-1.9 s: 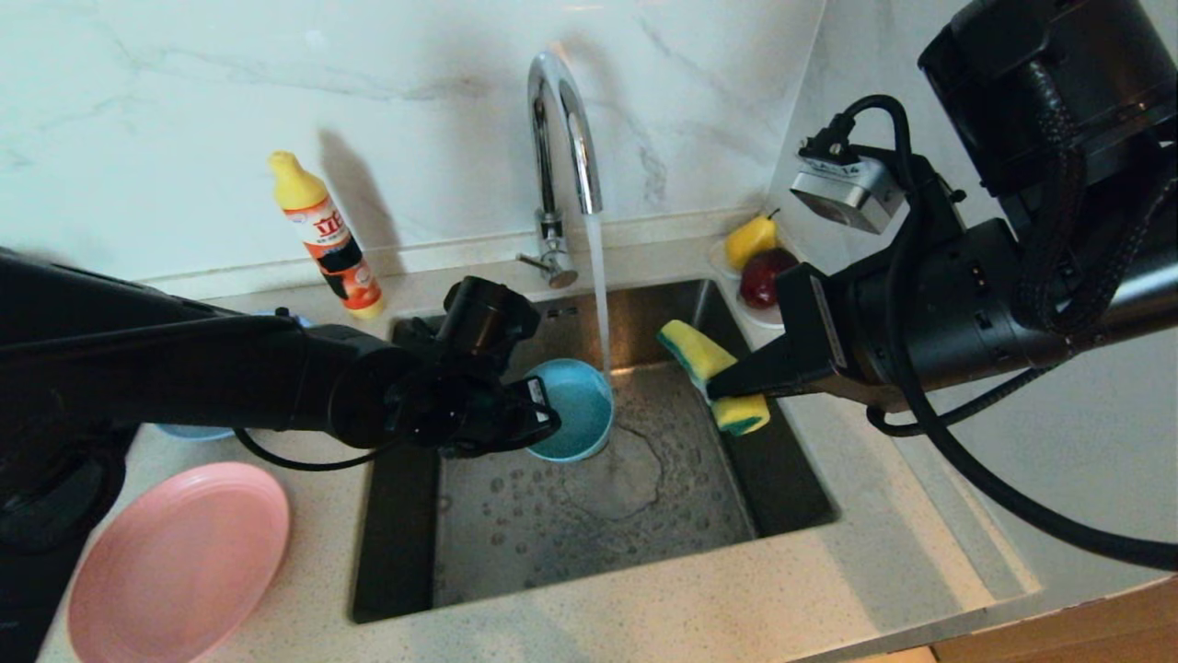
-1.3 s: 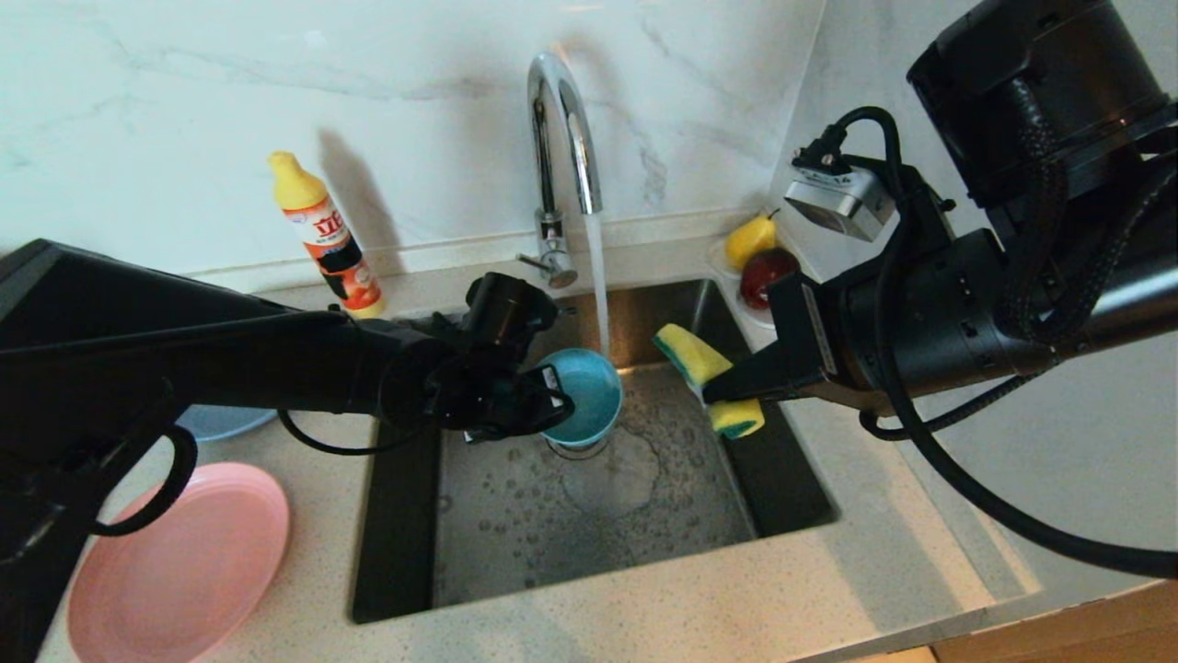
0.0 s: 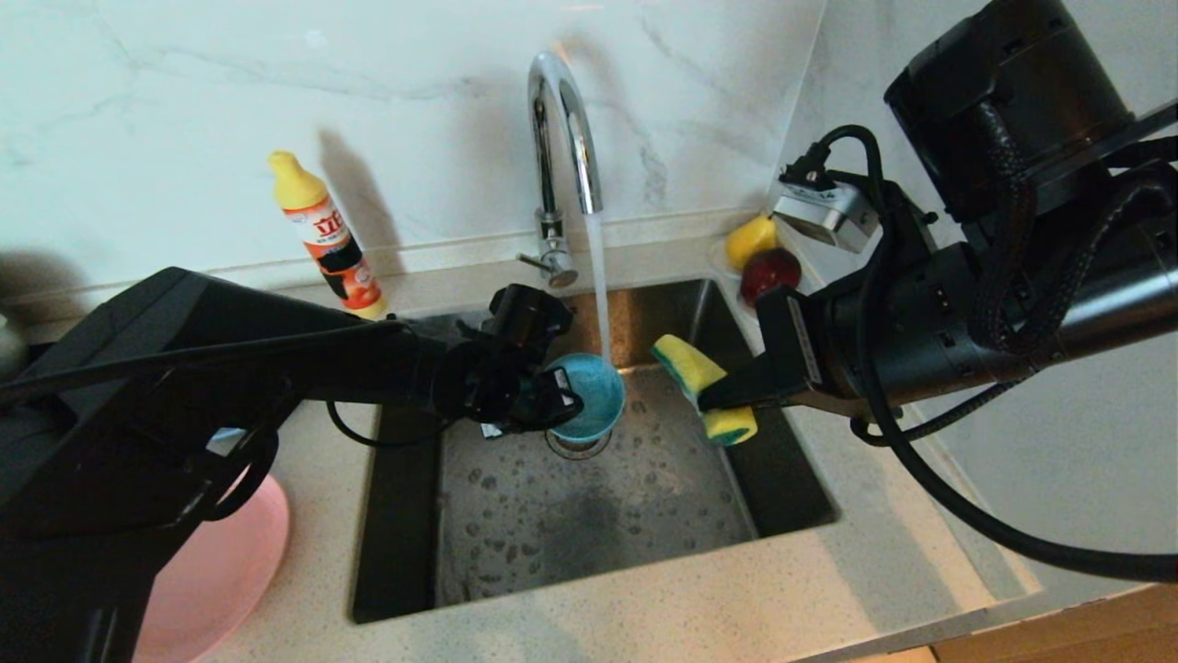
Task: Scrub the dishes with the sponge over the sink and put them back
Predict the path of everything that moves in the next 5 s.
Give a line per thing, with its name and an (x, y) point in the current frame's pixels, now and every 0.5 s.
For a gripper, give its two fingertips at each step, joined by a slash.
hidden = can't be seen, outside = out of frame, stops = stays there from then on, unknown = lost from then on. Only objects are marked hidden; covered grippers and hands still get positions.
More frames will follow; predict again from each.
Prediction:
teal bowl: (582, 398) (575, 399) (523, 360) (455, 275) (409, 179) (374, 116) (345, 100) (377, 229) (250, 247) (130, 283) (23, 322)
yellow and green sponge: (703, 390) (707, 386) (709, 385) (709, 390) (709, 395) (707, 396) (704, 396) (707, 396) (712, 402) (716, 416) (720, 430)
robot's left gripper: (538, 408)/(539, 408) (534, 412)/(535, 412) (476, 378)/(478, 377) (399, 278)/(400, 277) (358, 185)/(359, 185) (314, 112)/(316, 112) (288, 96)/(290, 95) (326, 228)/(328, 228) (191, 272)/(193, 271) (4, 315)/(6, 314) outside
robot's right gripper: (696, 412)/(698, 412) (699, 410)/(700, 410) (702, 405)/(704, 406) (701, 413)/(703, 414) (702, 419)/(704, 419) (700, 420)/(702, 420) (693, 420)/(695, 420) (699, 419)/(700, 420) (704, 425)/(706, 426) (711, 445)/(712, 445) (714, 452)/(715, 453)

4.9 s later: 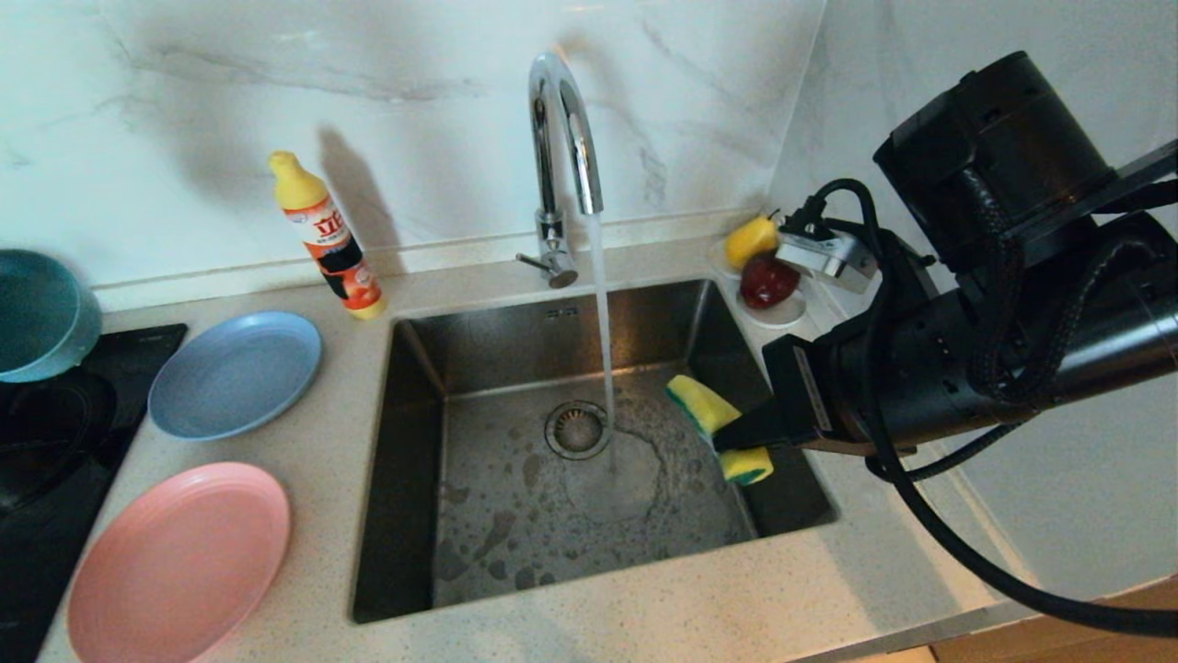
teal bowl: (26, 315) (5, 369) (0, 400) (1, 424) (5, 435) stops
yellow and green sponge: (720, 429) (725, 437) (729, 438) (728, 440) (731, 444) (731, 448) stops
robot's left gripper: outside outside outside outside outside outside outside outside (17, 417)/(71, 389) (79, 445)/(160, 408) (110, 445)/(196, 405)
robot's right gripper: (713, 452)/(715, 452) (719, 460)/(721, 461) (722, 463)/(724, 463) (722, 464)/(724, 464) (724, 469)/(726, 469) (725, 475)/(727, 475) (731, 471)/(732, 471) (737, 475)/(739, 475) (731, 478)/(733, 478) stops

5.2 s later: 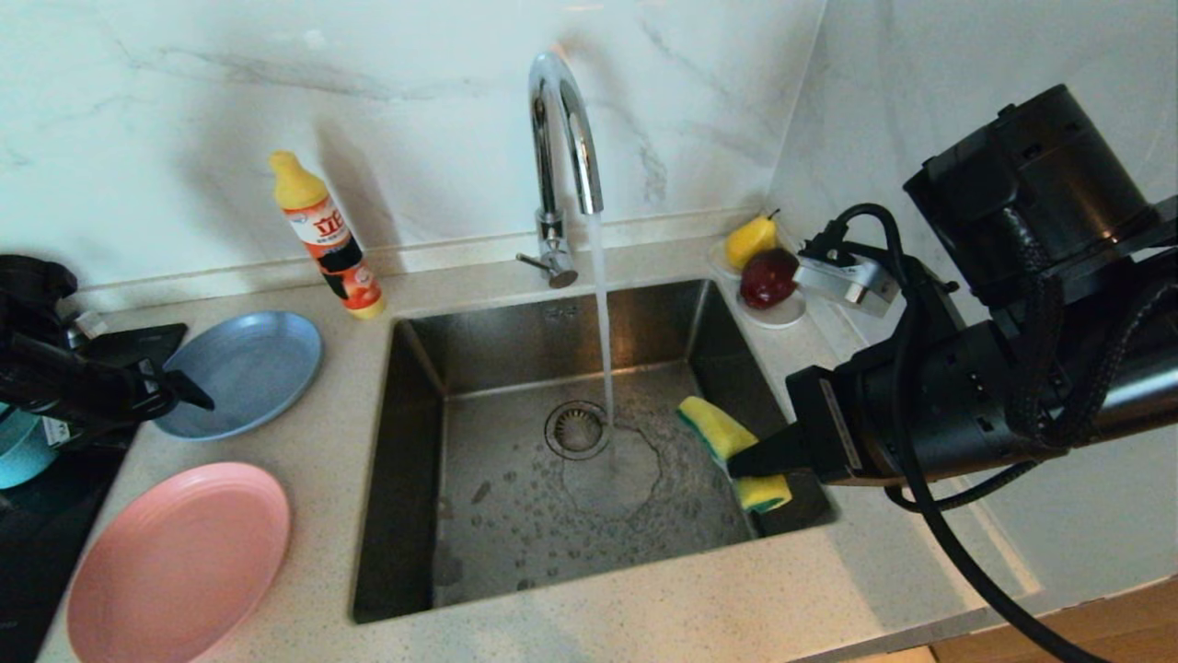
blue plate: (236, 376) (236, 376) (236, 376) (236, 376) (237, 374) (254, 362) (257, 352) (234, 310) (213, 254) (193, 227) (171, 225)
yellow and green sponge: (734, 453) (736, 453) (739, 453) (741, 453) (743, 452) (747, 449) (749, 448) (749, 449) (751, 448) (758, 453) (759, 453)
robot's left gripper: (121, 446)/(206, 405) (140, 433)/(219, 387) (156, 425)/(228, 378) (156, 419)/(227, 371) (160, 418)/(222, 376) (187, 400)/(190, 398) (182, 392)/(183, 391) (144, 338)/(145, 337) (114, 286)/(115, 285) (88, 257)/(89, 256) (59, 247)/(60, 246)
robot's right gripper: (728, 478)/(730, 478) (730, 478)/(732, 479) (734, 479)/(736, 480) (735, 478)/(737, 478) (736, 477)/(738, 477) (739, 477)/(741, 477) (743, 472)/(745, 472) (744, 473)/(746, 473) stops

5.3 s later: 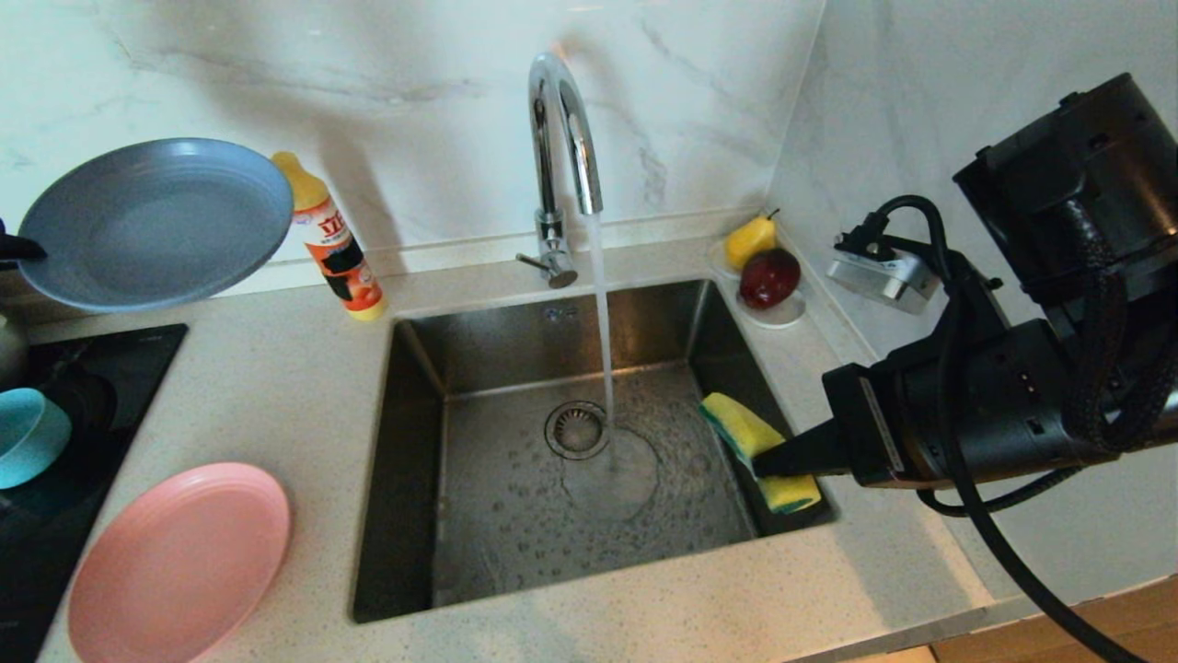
blue plate: (156, 225) (227, 327) (337, 352) (450, 372) (523, 382) (559, 384) (592, 395) (613, 413) (578, 411) (503, 373) (447, 287)
robot's left gripper: (34, 259)/(35, 258) (92, 346)/(93, 345) (231, 386)/(232, 386) (377, 371)/(377, 371) (436, 362)/(437, 362) (481, 365)/(482, 365) (517, 370)/(518, 370) (543, 388)/(544, 388) (513, 391)/(515, 391) (409, 361)/(410, 361) (348, 267)/(349, 267)

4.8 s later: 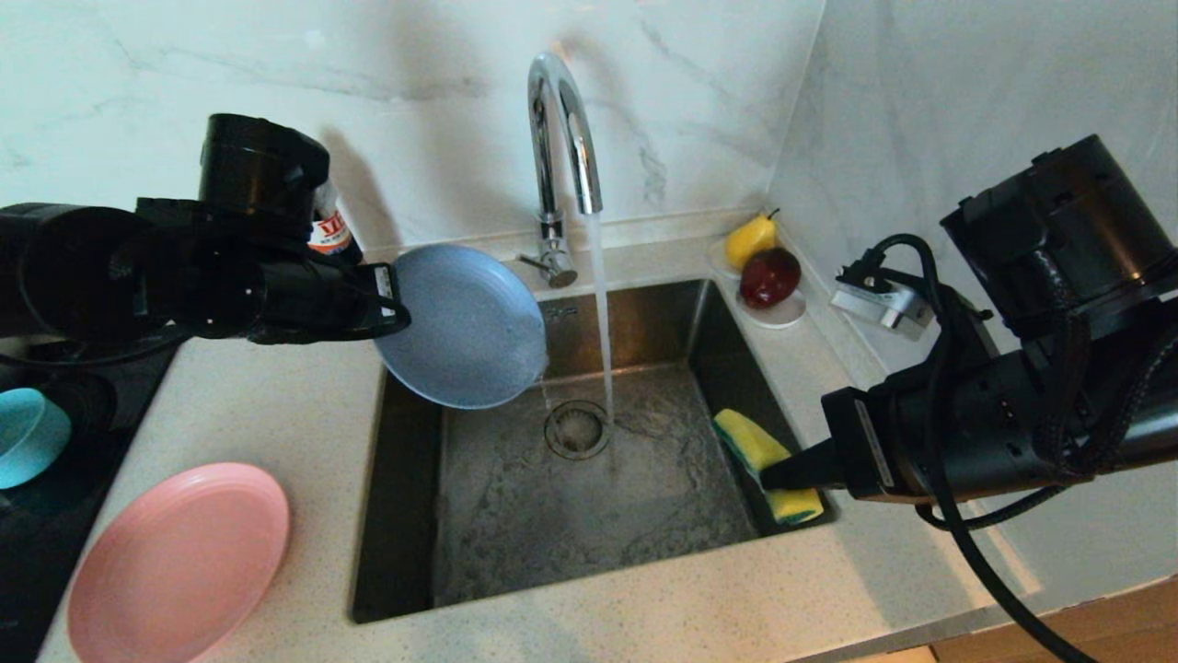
blue plate: (460, 326) (428, 234) (422, 214) (424, 271) (435, 326) (445, 379) (451, 425) (476, 439) (507, 443) (518, 453) (517, 455)
yellow and green sponge: (768, 466) (768, 465) (776, 453) (779, 429) (729, 456) (672, 479) (589, 487) (541, 483) (527, 483) (504, 522) (485, 544)
robot's left gripper: (368, 306)/(369, 306) (326, 206)/(328, 206) (313, 192)/(314, 192) (301, 236)/(302, 236) (306, 269)/(307, 269) (317, 303)/(318, 303) (336, 340)/(337, 341) (373, 346)/(374, 347) (417, 354)/(418, 354) (430, 363)/(431, 364) (429, 364)/(430, 364)
robot's right gripper: (761, 489)/(763, 489) (763, 490)/(765, 490) (772, 476)/(773, 476) (776, 452)/(778, 452) (736, 474)/(738, 474) (660, 527)/(662, 526) (560, 513)/(563, 512) (519, 528)/(522, 527) (515, 513)/(518, 512) (486, 555)/(489, 555) (461, 581)/(463, 580)

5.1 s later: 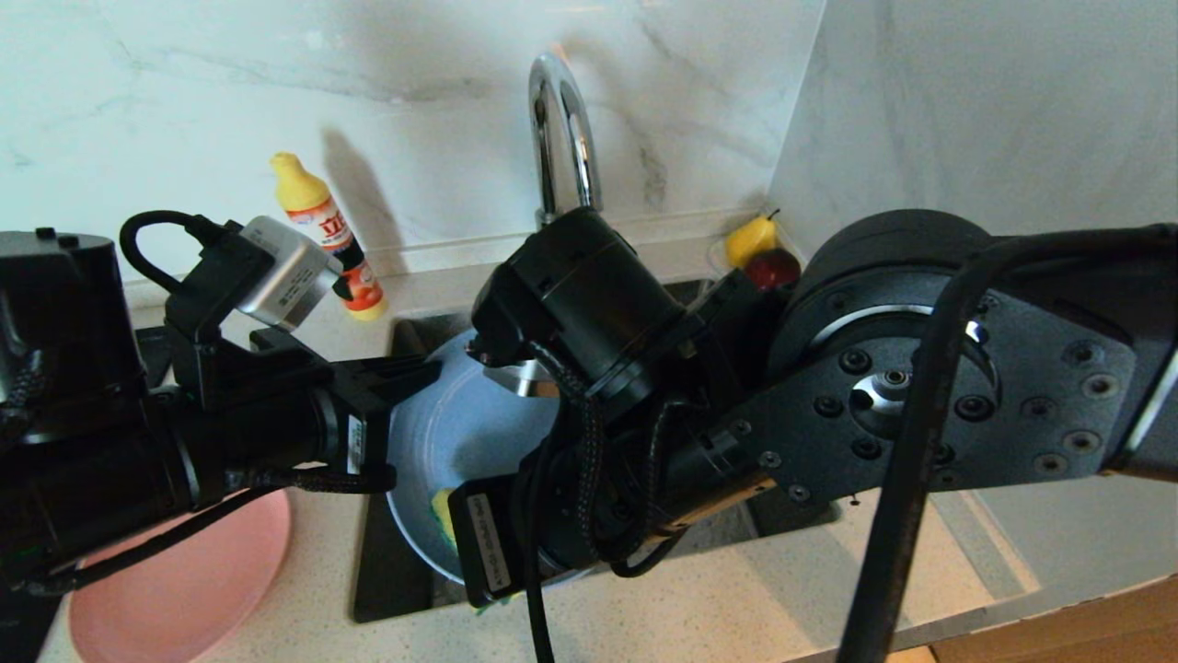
blue plate: (517, 455) (516, 469) (513, 474) (512, 471) (508, 463) (510, 456) (510, 472) (510, 478) (510, 483) (508, 483) (507, 463)
yellow and green sponge: (482, 547) (492, 515) (520, 478) (563, 461) (580, 478) (547, 524) (499, 566) (503, 545) (512, 520) (556, 469) (587, 496)
robot's left gripper: (430, 366)/(431, 366) (426, 379)/(427, 380) (421, 390)/(422, 391) (419, 385)/(420, 386) (413, 367)/(415, 368) (418, 360)/(419, 361) (419, 376)/(420, 377) (416, 378)/(417, 379) (413, 392)/(414, 393) (411, 388)/(412, 389) (408, 369)/(409, 370)
robot's right gripper: (460, 582)/(462, 581) (472, 528)/(474, 528) (504, 470)/(507, 469) (563, 450)/(565, 450) (579, 507)/(581, 507) (530, 572)/(533, 571) (474, 611)/(477, 610) (470, 605)/(473, 604) (505, 533)/(508, 532) (546, 469)/(548, 469) (596, 507)/(598, 507)

